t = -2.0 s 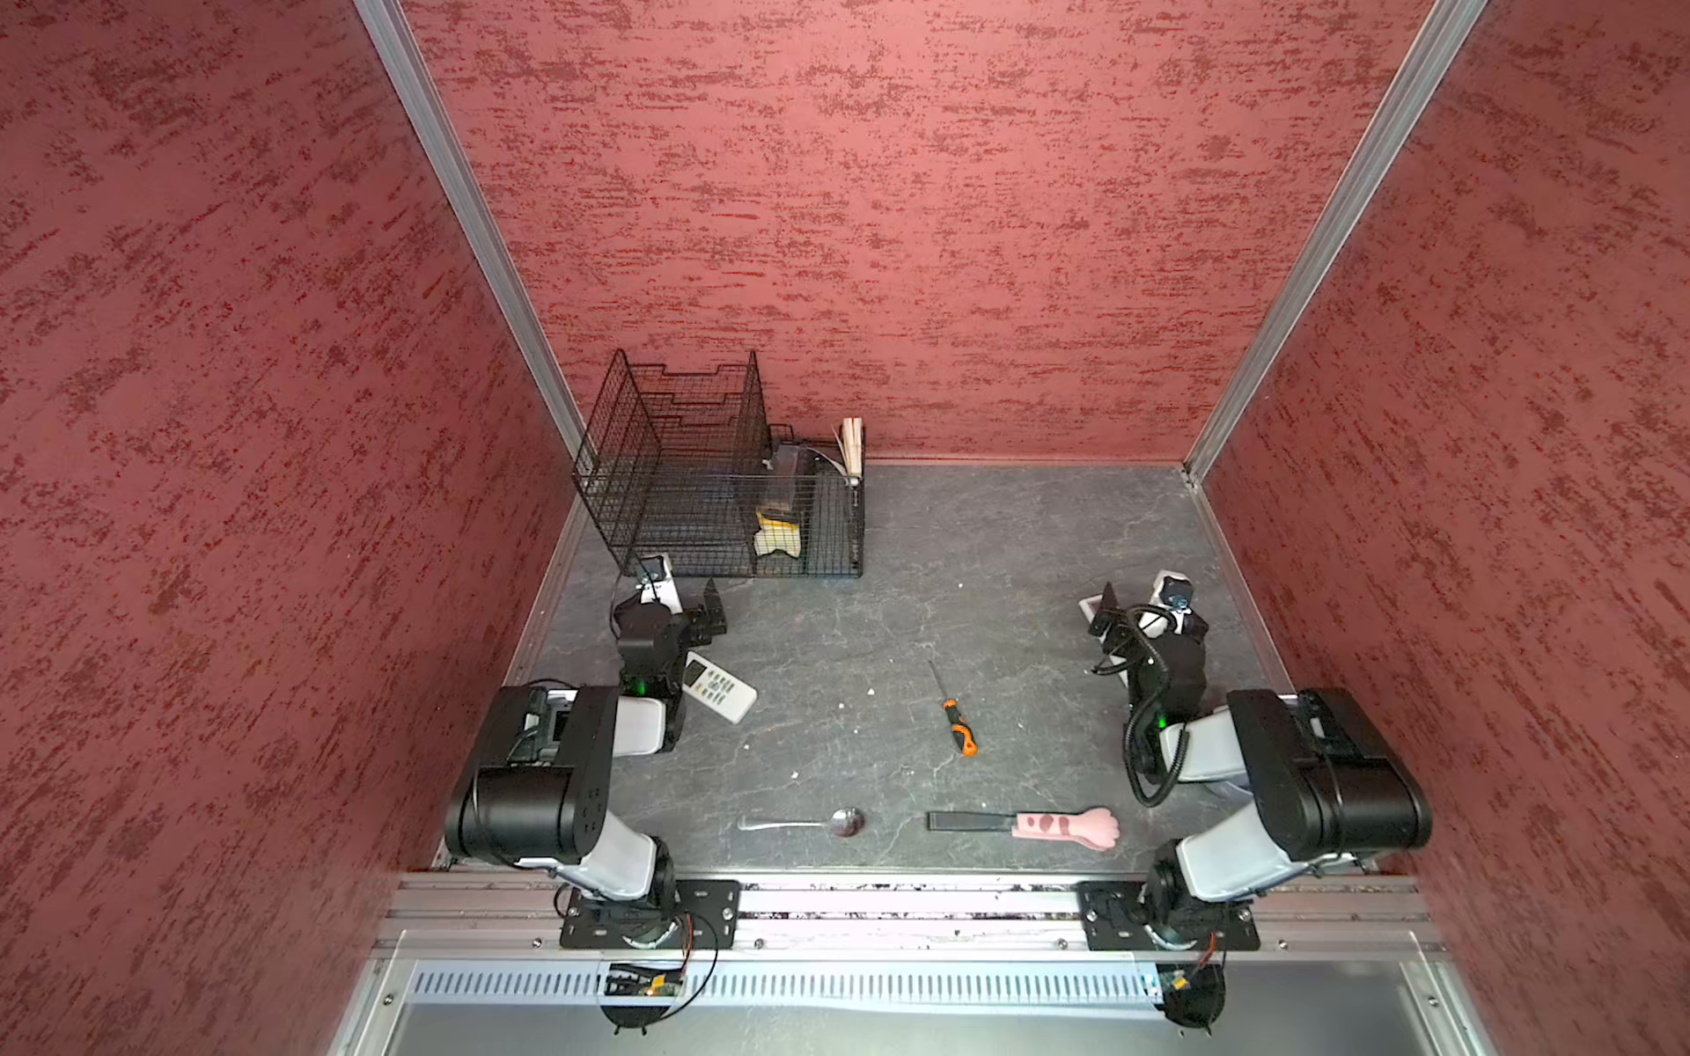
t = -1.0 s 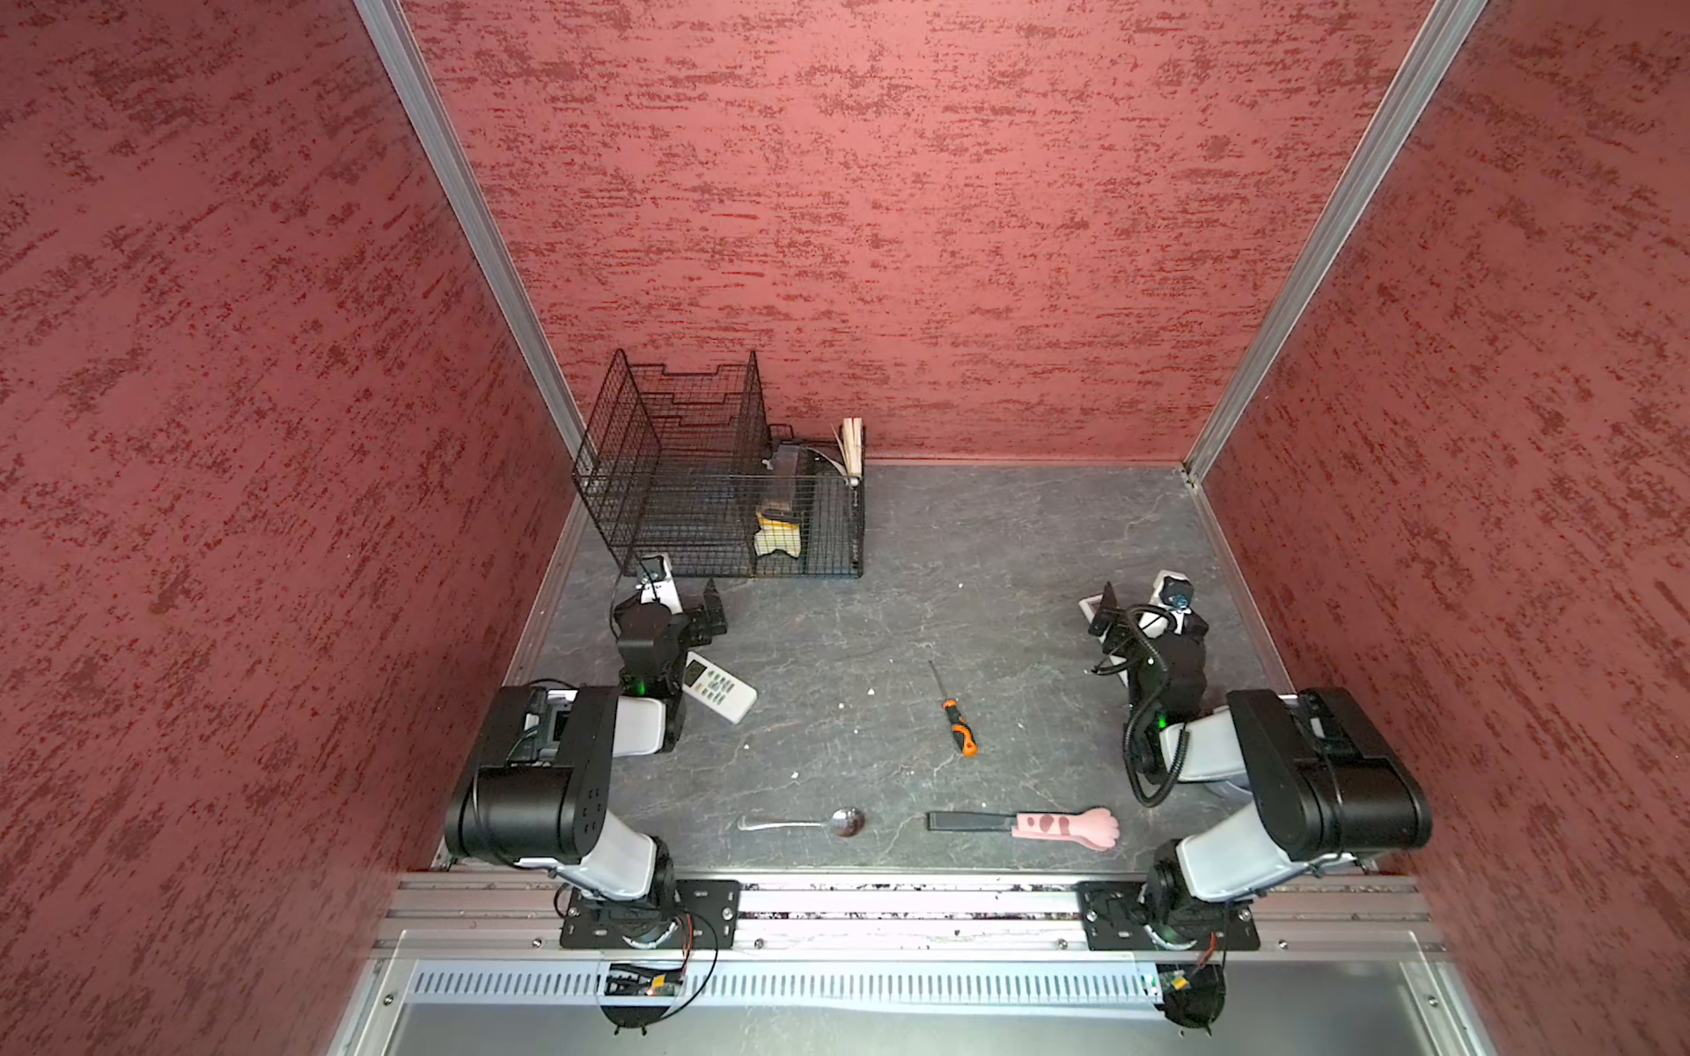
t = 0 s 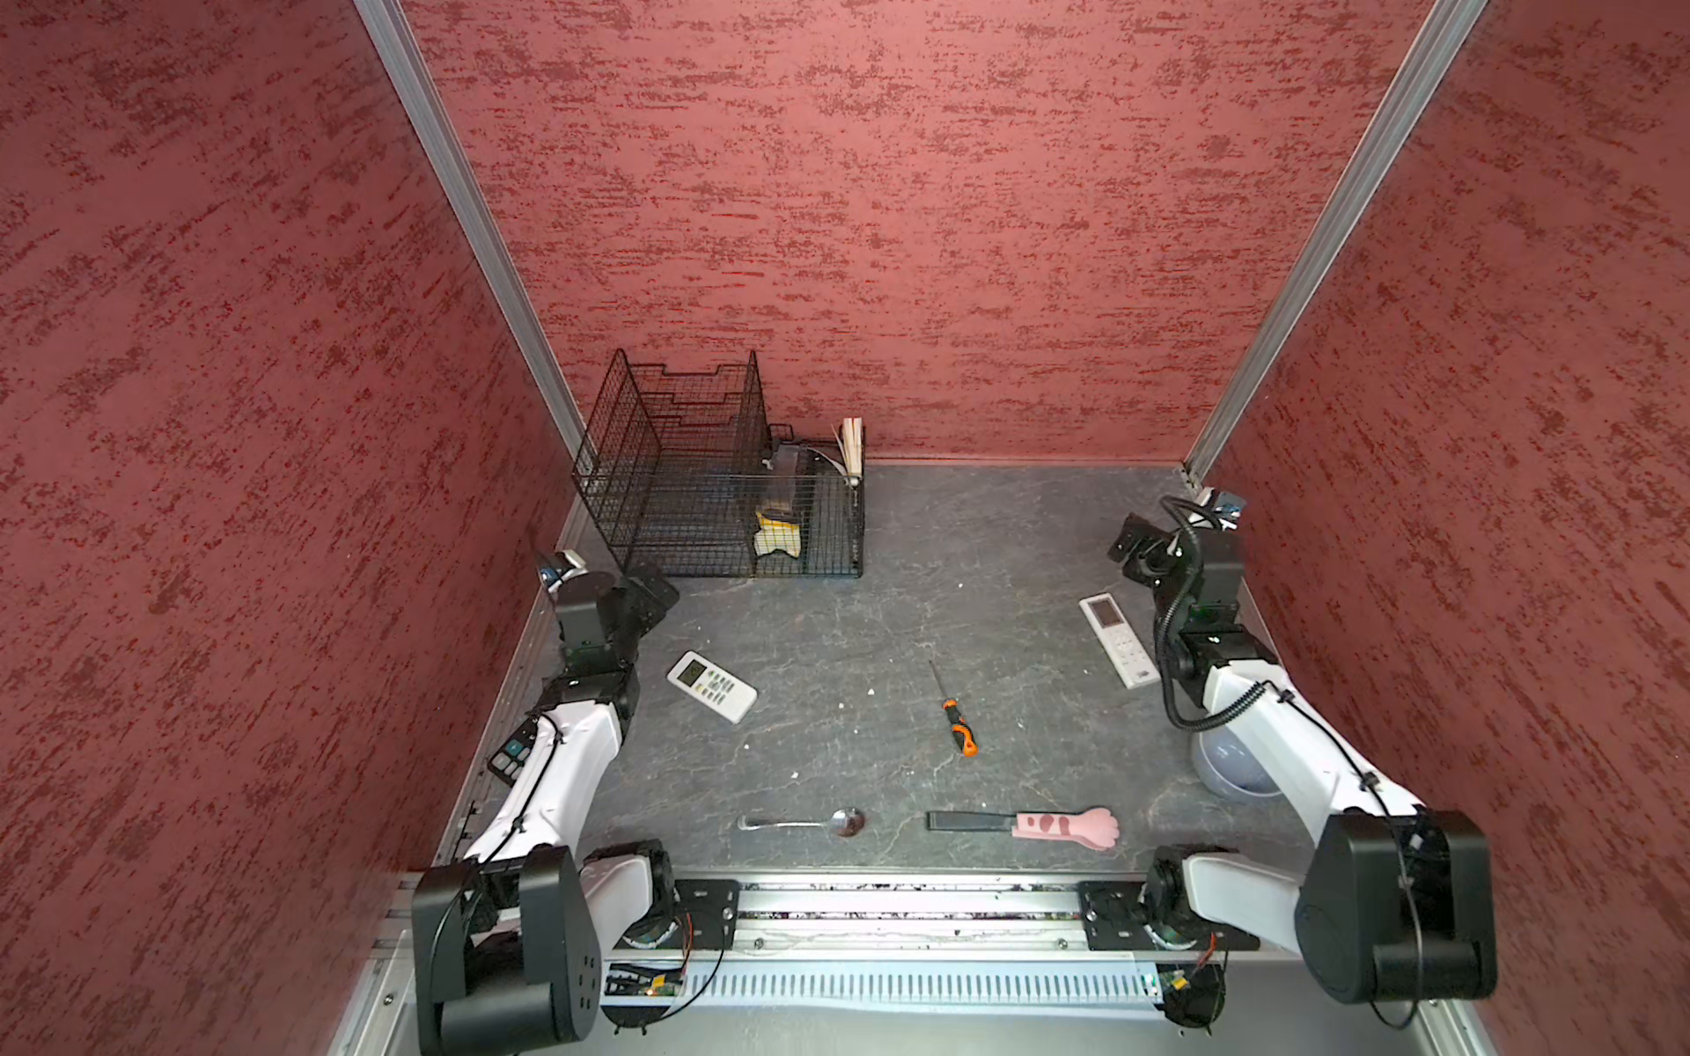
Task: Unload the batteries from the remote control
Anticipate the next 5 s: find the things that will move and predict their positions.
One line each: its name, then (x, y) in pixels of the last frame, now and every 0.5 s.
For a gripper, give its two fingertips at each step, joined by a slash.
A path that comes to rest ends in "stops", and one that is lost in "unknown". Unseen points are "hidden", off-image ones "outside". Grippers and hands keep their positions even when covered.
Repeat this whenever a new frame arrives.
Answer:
white remote control: (1117, 639) (1117, 639) (1117, 639) (1117, 639) (1107, 639) (1085, 633) (1054, 625) (1017, 615) (992, 615) (980, 615) (974, 612)
robot's left gripper: (605, 608)/(654, 567) (674, 599)/(734, 573) (685, 588)/(750, 568) (678, 584)/(745, 565) (695, 584)/(762, 568) (731, 586)/(797, 574) (824, 596)/(884, 588) (913, 592)/(955, 581) (954, 582)/(985, 572) stops
robot's right gripper: (1132, 519)/(1194, 547) (1085, 612)/(1149, 634) (1092, 641)/(1157, 657) (1097, 647)/(1160, 664) (1083, 646)/(1130, 658) (1067, 645)/(1101, 651) (1040, 645)/(1075, 647) (999, 640)/(1033, 639) (973, 645)/(1006, 642) (965, 645)/(998, 642) (961, 639)/(993, 636)

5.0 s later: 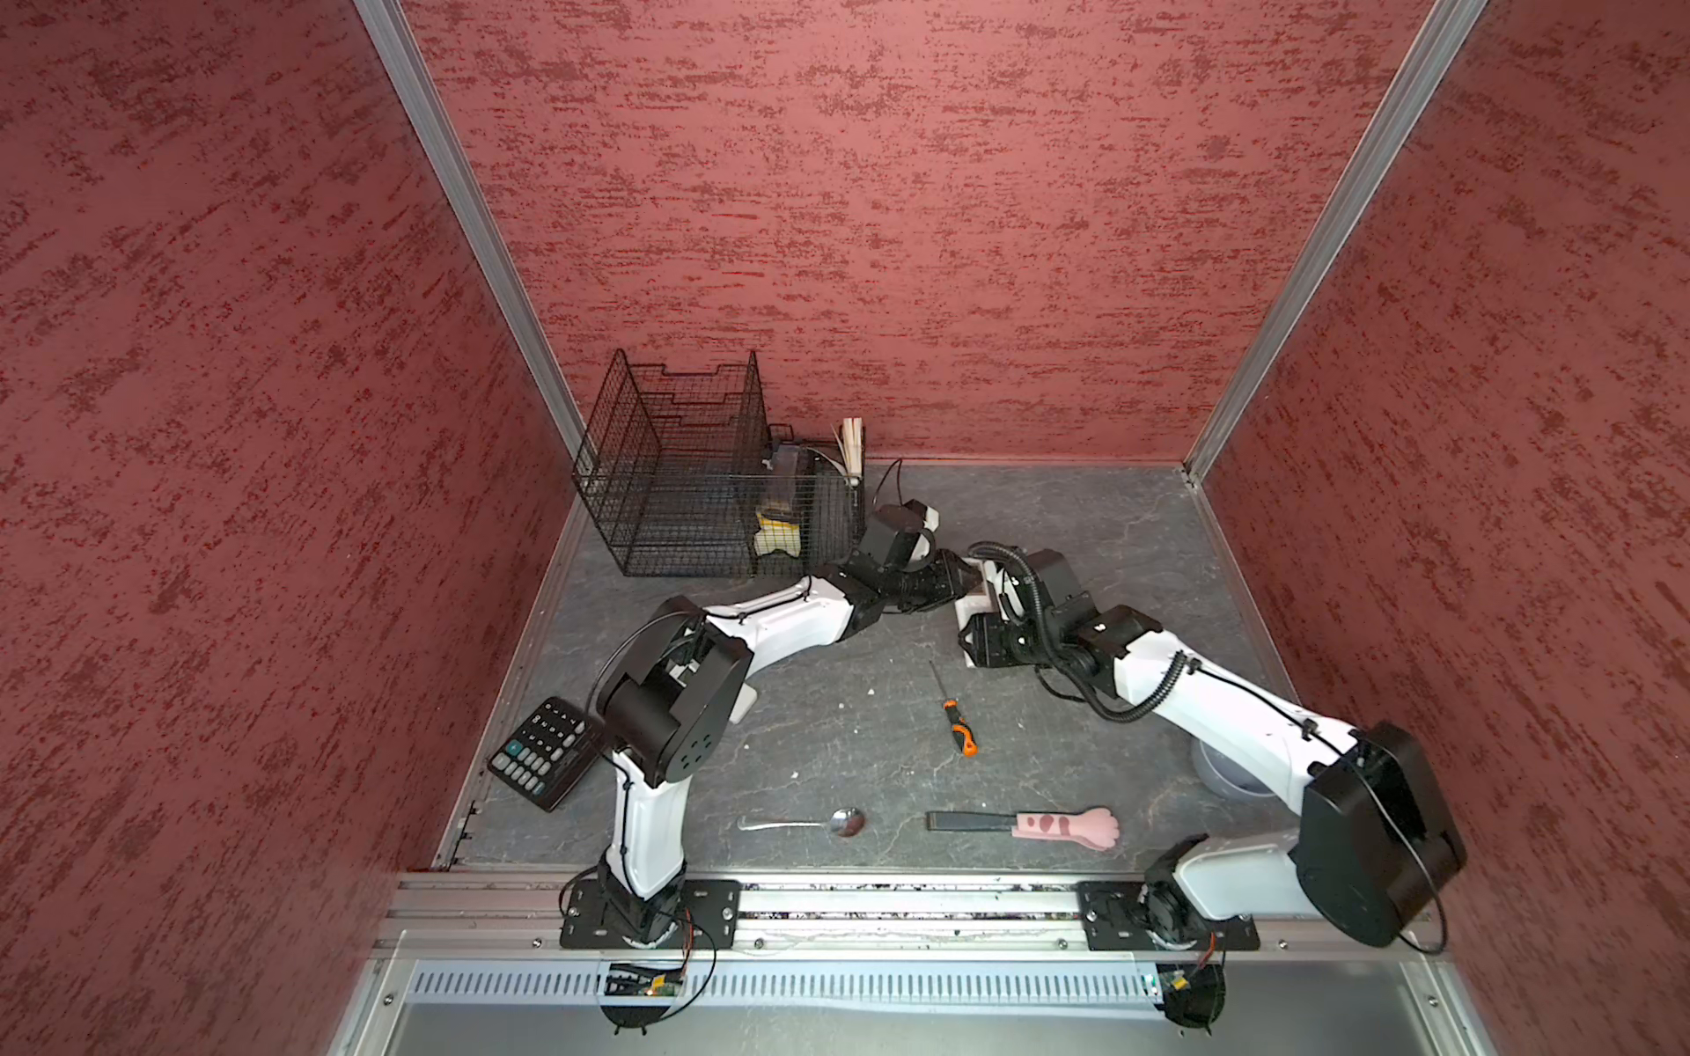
white remote control: (974, 612) (974, 607) (967, 603) (961, 590) (957, 571) (953, 552) (956, 546) (956, 544) (956, 548) (959, 554) (959, 572)
robot's left gripper: (967, 583)/(982, 577) (975, 574)/(983, 571) (972, 575)/(978, 573) (946, 541)/(952, 539) (942, 529)/(947, 527) (948, 515)/(952, 513) (953, 508)/(956, 507) (956, 506)/(958, 505) (946, 510)/(954, 506) (925, 514)/(938, 507) (906, 516)/(938, 502)
robot's right gripper: (961, 639)/(993, 636) (959, 631)/(991, 630) (949, 620)/(995, 618) (952, 596)/(985, 593) (962, 593)/(986, 591) (947, 597)/(961, 593) (954, 586)/(961, 584) (956, 585)/(961, 583) (958, 588)/(962, 587) (965, 591)/(969, 591) (957, 612)/(965, 609)

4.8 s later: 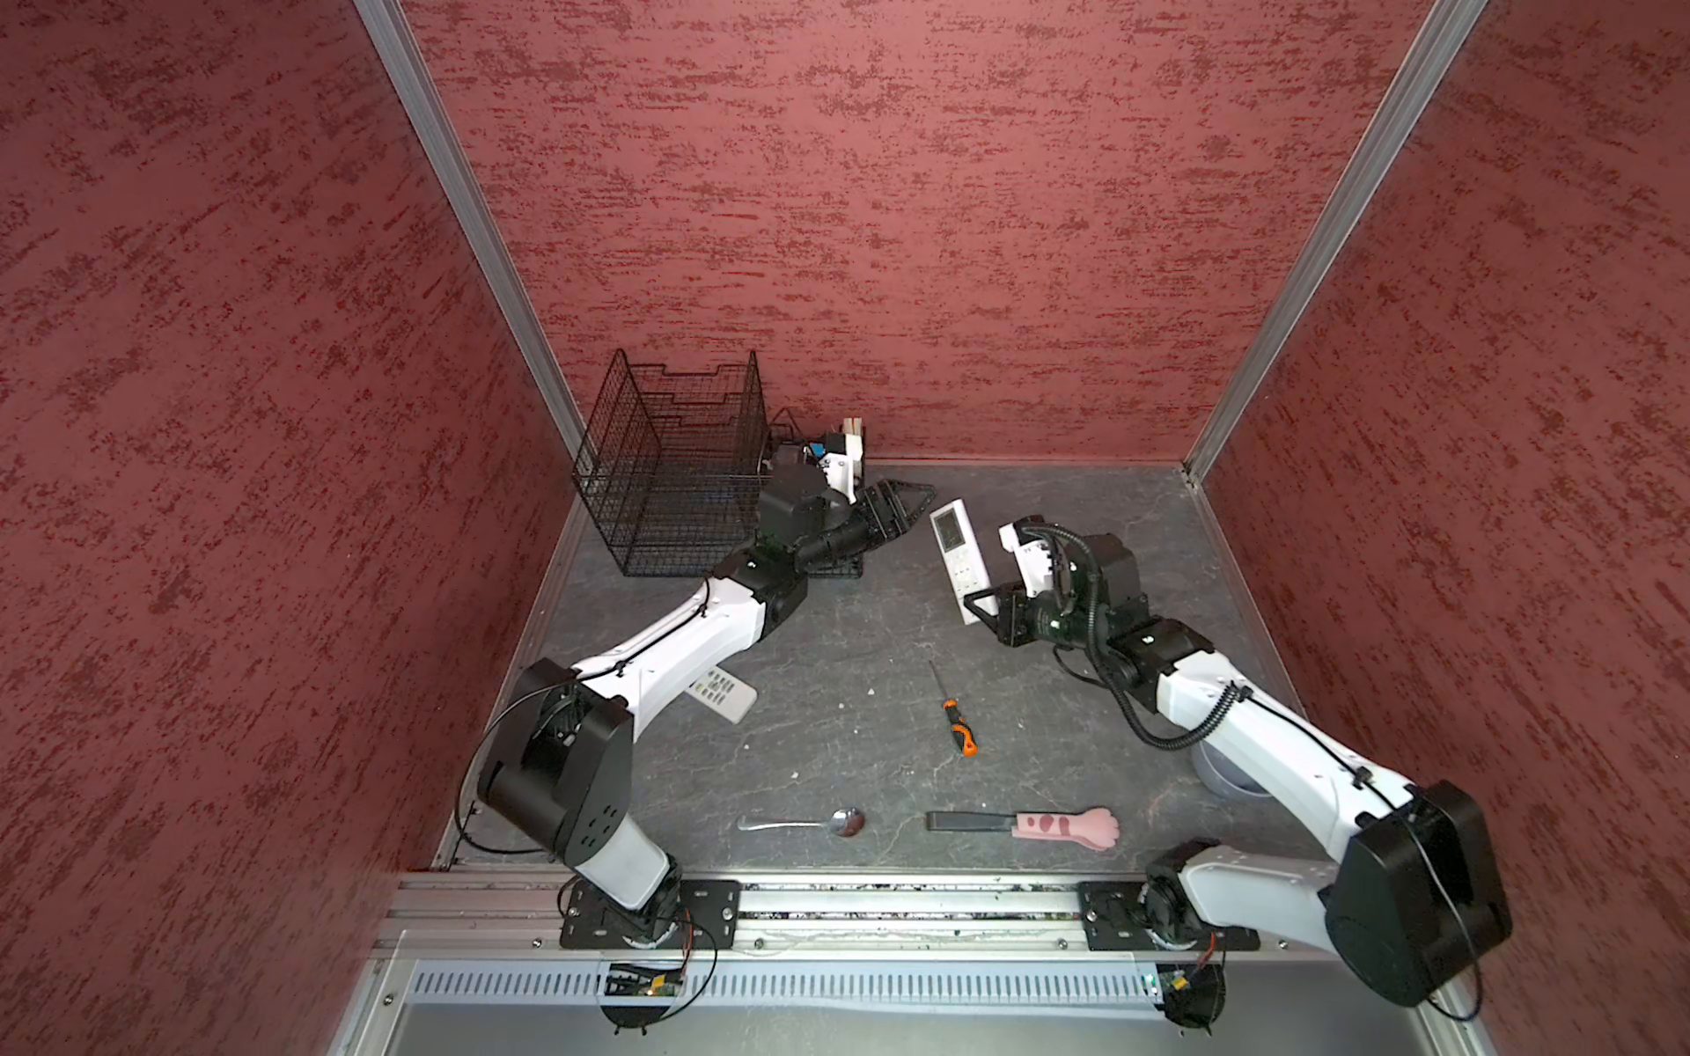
white remote control: (964, 562) (951, 587) (941, 601) (934, 598) (926, 595) (916, 586) (911, 580) stops
robot's left gripper: (910, 505)/(934, 492) (905, 534)/(941, 523) (899, 553)/(931, 546) (905, 549)/(920, 545) (893, 545)/(913, 539) (881, 541)/(907, 535) (879, 537)/(896, 533) (883, 536)/(897, 533) (886, 534)/(899, 530) (899, 523)/(910, 520) (908, 533)/(917, 531)
robot's right gripper: (965, 601)/(973, 599) (945, 620)/(954, 616) (940, 621)/(949, 617) (933, 622)/(943, 617) (927, 617)/(936, 612) (916, 610)/(927, 605) (910, 605)/(921, 600) (908, 607)/(918, 602) (907, 606)/(918, 602) (897, 596)/(924, 587) (900, 596)/(944, 583)

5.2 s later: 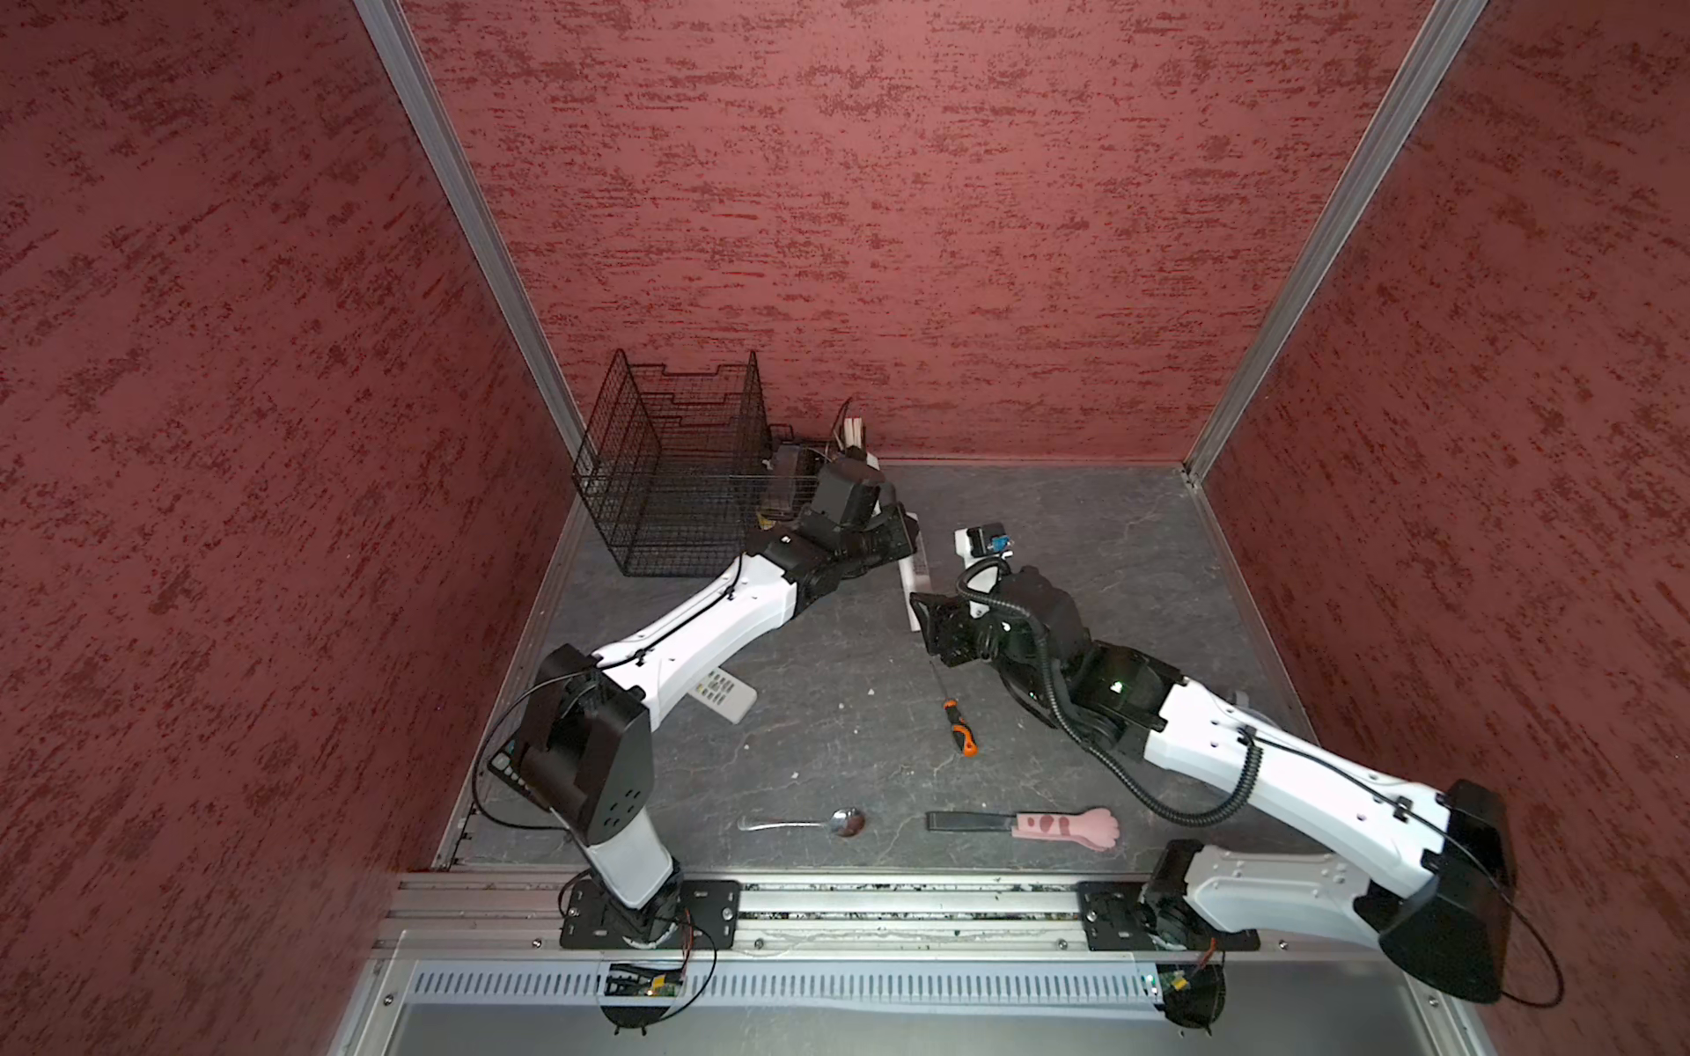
white remote control: (914, 573) (900, 581) (882, 557) (877, 546) (876, 540) (871, 536) (870, 535) (867, 531) (870, 533) stops
white battery cover: hidden (916, 620) (906, 594) (906, 581) stops
robot's left gripper: (907, 529)/(915, 526) (883, 538)/(889, 535) (856, 517)/(861, 513) (853, 506)/(857, 503) (850, 503)/(853, 500) (844, 500)/(848, 496) (841, 497)/(843, 493) (840, 494)/(841, 490) (848, 495)/(849, 491) (880, 512)/(885, 507) (887, 510)/(891, 506)
robot's right gripper: (915, 596)/(958, 585) (936, 588)/(971, 589) (927, 582)/(953, 589) (909, 572)/(930, 580) (904, 569)/(920, 577) (904, 563)/(918, 571) (903, 555)/(912, 561) stops

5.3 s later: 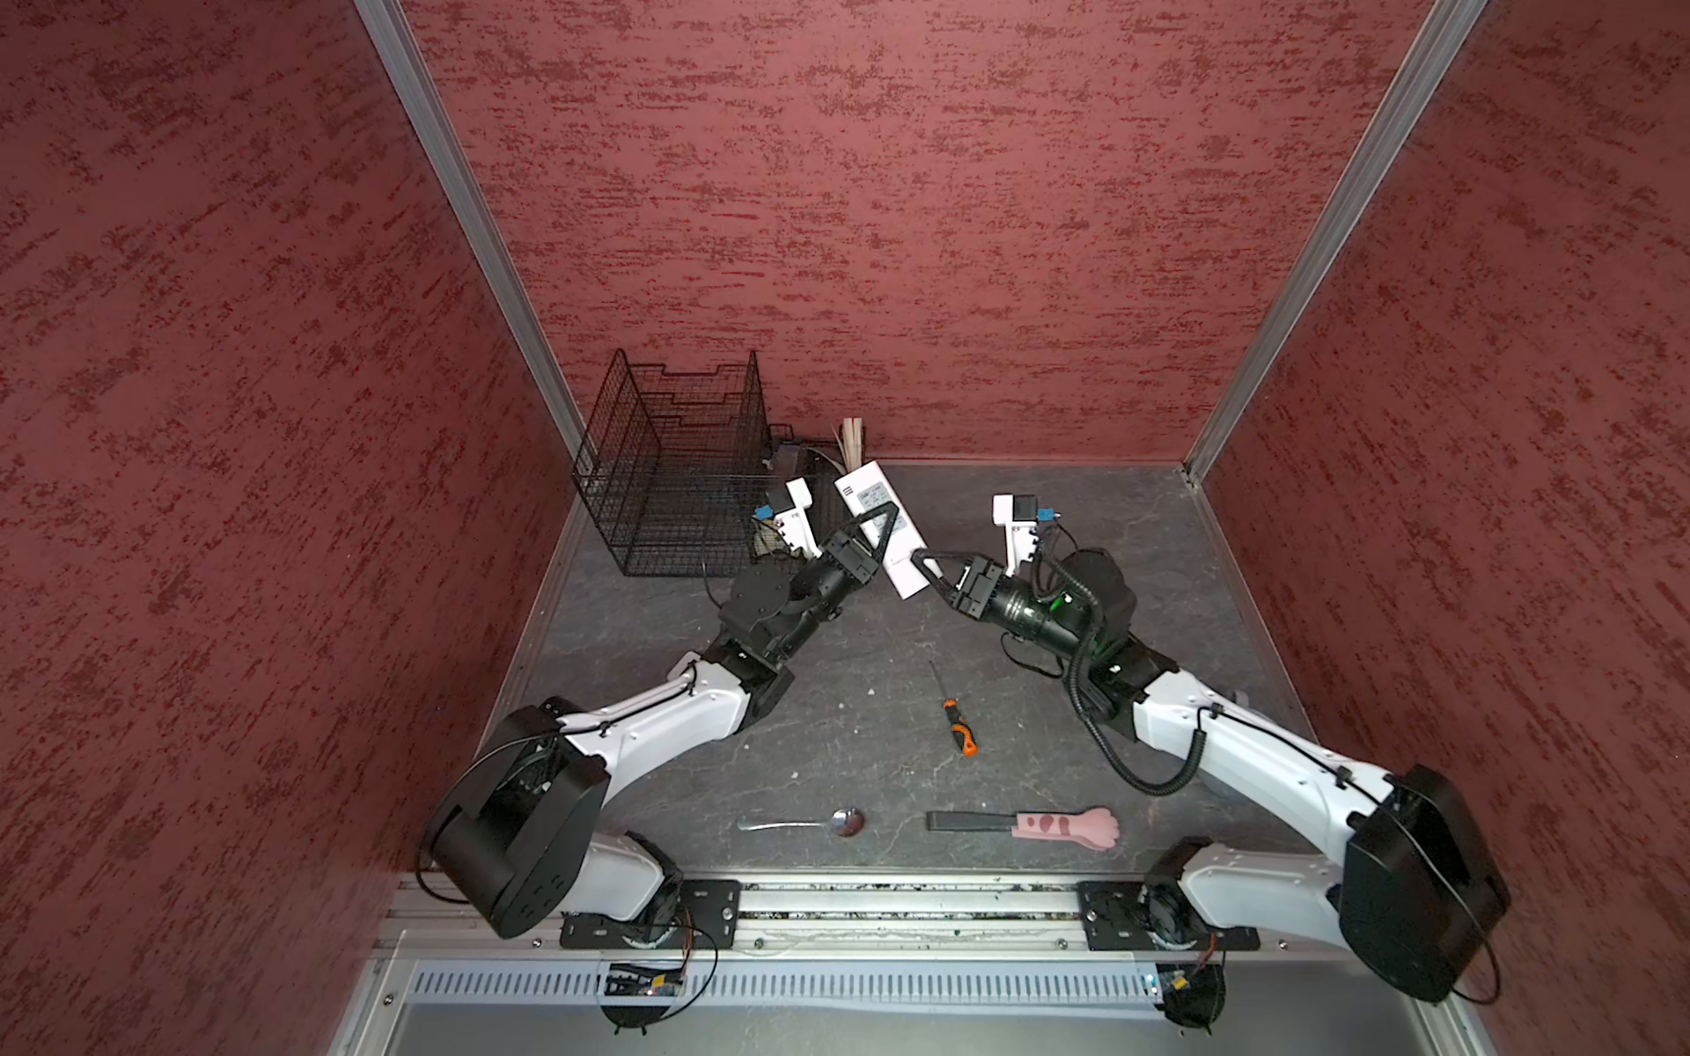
white battery cover: (908, 573) (905, 567) (902, 559) (898, 556) (896, 556) (898, 558) (896, 557) (895, 554) (894, 555) (893, 556) (922, 539)
robot's left gripper: (890, 509)/(894, 506) (884, 503)/(888, 501) (877, 496)/(880, 493) (870, 491)/(874, 488) (870, 491)/(873, 488) (870, 491)/(872, 488) (863, 488)/(866, 485) stops

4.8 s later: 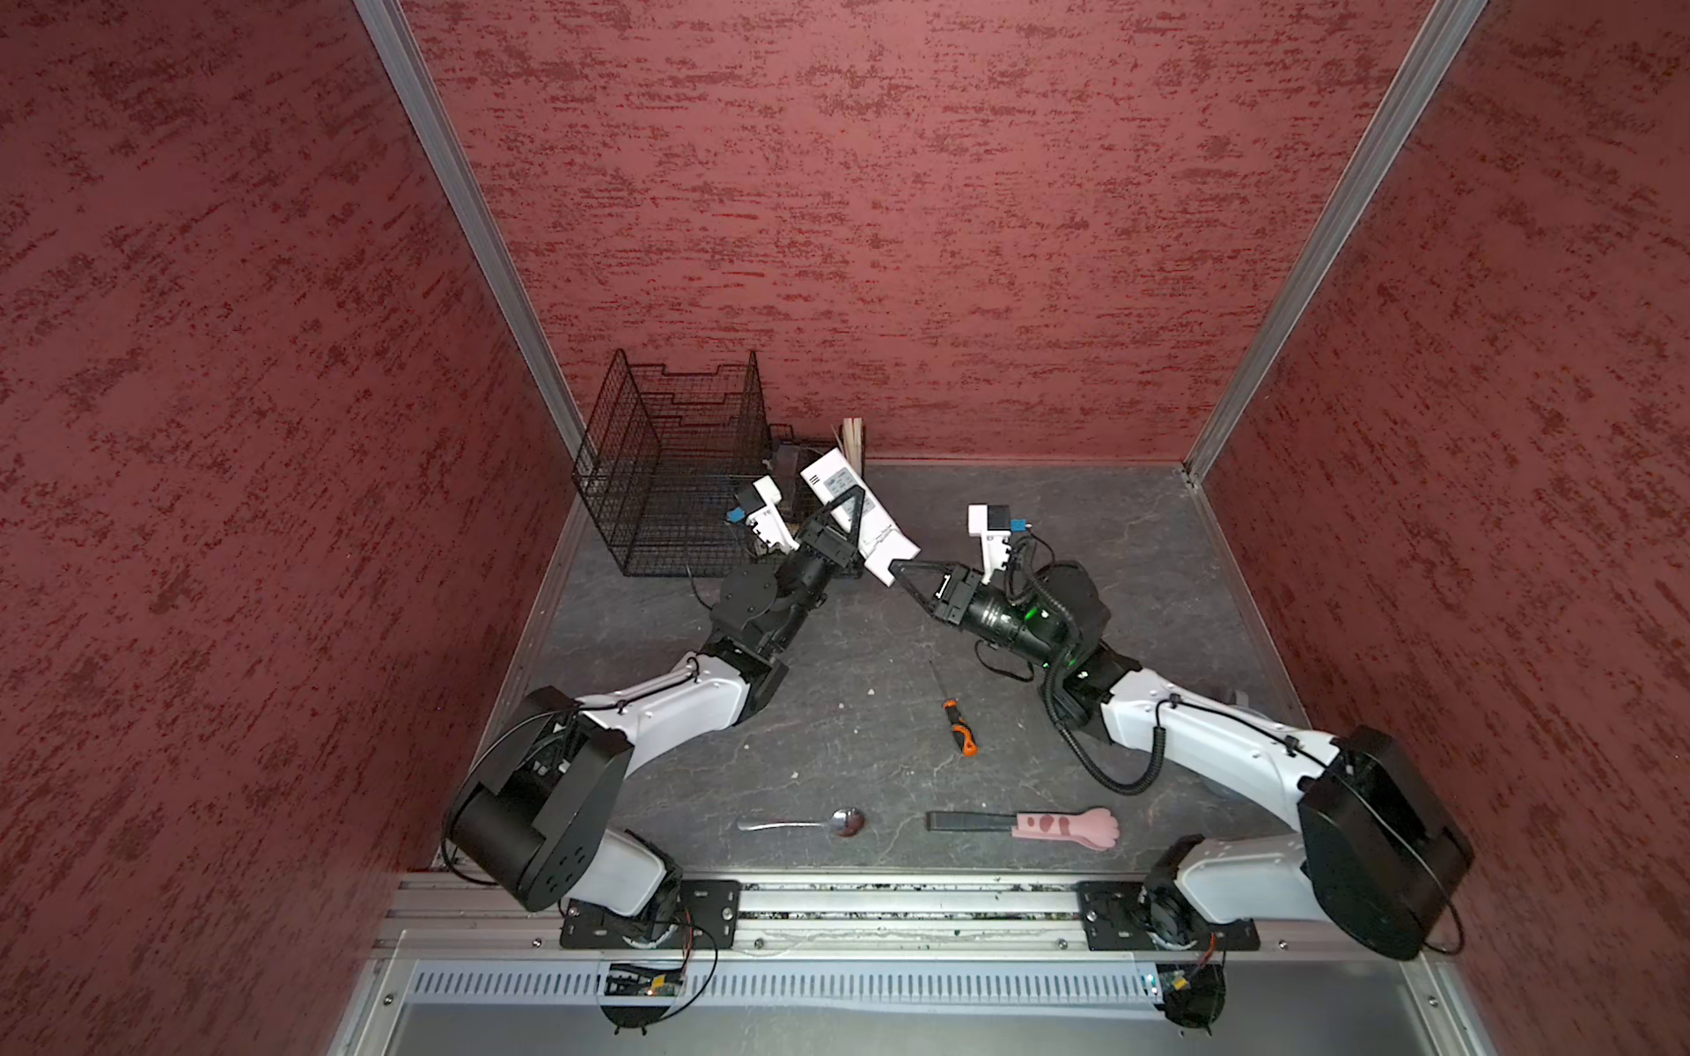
white remote control: (858, 515) (847, 526) (838, 550) (840, 563) (840, 569) (843, 575) (849, 584) stops
white battery cover: (892, 557) (965, 511) (1011, 569) (1022, 618) hidden hidden hidden hidden hidden hidden hidden
robot's left gripper: (856, 492)/(860, 489) (845, 504)/(849, 501) (834, 533)/(838, 530) (839, 545)/(843, 541) (842, 548)/(846, 545) (843, 558)/(847, 554) (849, 566)/(854, 563) (855, 568)/(860, 564) stops
robot's right gripper: (894, 561)/(895, 562) (954, 518)/(956, 519) (1018, 591)/(1024, 592) (1053, 617)/(1058, 617) (1061, 626)/(1078, 625) (1031, 600)/(1063, 601) (935, 614)/(974, 602) (886, 623)/(923, 605) (863, 625)/(900, 606) stops

